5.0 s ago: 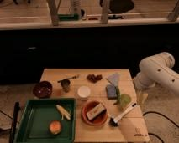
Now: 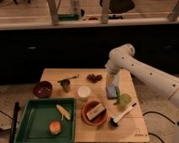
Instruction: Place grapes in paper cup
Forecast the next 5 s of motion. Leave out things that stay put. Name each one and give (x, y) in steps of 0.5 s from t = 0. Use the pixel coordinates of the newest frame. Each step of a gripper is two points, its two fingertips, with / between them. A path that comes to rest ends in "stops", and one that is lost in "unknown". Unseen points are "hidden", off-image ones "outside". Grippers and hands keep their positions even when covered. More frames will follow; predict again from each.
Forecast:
robot's right gripper: (105, 83)/(104, 67) (104, 82)/(104, 66) (103, 80)/(103, 64) (101, 79)/(103, 63) (100, 78)/(102, 63) (100, 78)/(102, 64) (98, 79)/(101, 66) (97, 81)/(99, 67) (96, 81)/(97, 67) (94, 82)/(94, 68) (92, 83)/(92, 72)

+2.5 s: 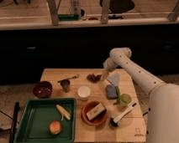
bunch of dark red grapes: (94, 78) (94, 78) (94, 78) (94, 78) (94, 78) (94, 78) (94, 78) (93, 79) (92, 80) (91, 81) (90, 82)
robot's right gripper: (100, 78)/(102, 64) (98, 79)/(101, 66) (97, 81)/(99, 67) (96, 81)/(97, 67) (94, 82)/(94, 68) (92, 83)/(92, 72) (92, 80)/(92, 77) (93, 76)/(93, 76) (93, 72)/(93, 71) stops

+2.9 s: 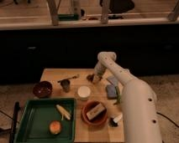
bunch of dark red grapes: (94, 78) (93, 79) (92, 80) (91, 81) (90, 81) (89, 82) (88, 83) (87, 84) (86, 85) (85, 86) (85, 87)
robot's right gripper: (91, 81)/(91, 76) (93, 77)/(93, 76) (93, 73)/(93, 72) (95, 72)/(95, 72) (94, 72)/(94, 71) (93, 73)/(93, 72) (92, 76)/(91, 75) (88, 79)/(88, 78) (87, 83)/(86, 82) (86, 85)/(85, 84) (86, 87)/(85, 86)

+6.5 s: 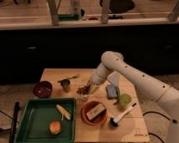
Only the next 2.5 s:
bunch of dark red grapes: (84, 90) (82, 88) (81, 88) (81, 87) (81, 87) (83, 91)
robot's right gripper: (86, 90)/(85, 89) (83, 88)/(83, 87) (82, 87)/(81, 86) (83, 89)/(80, 85) (87, 93)/(78, 80) (88, 94)/(78, 79)

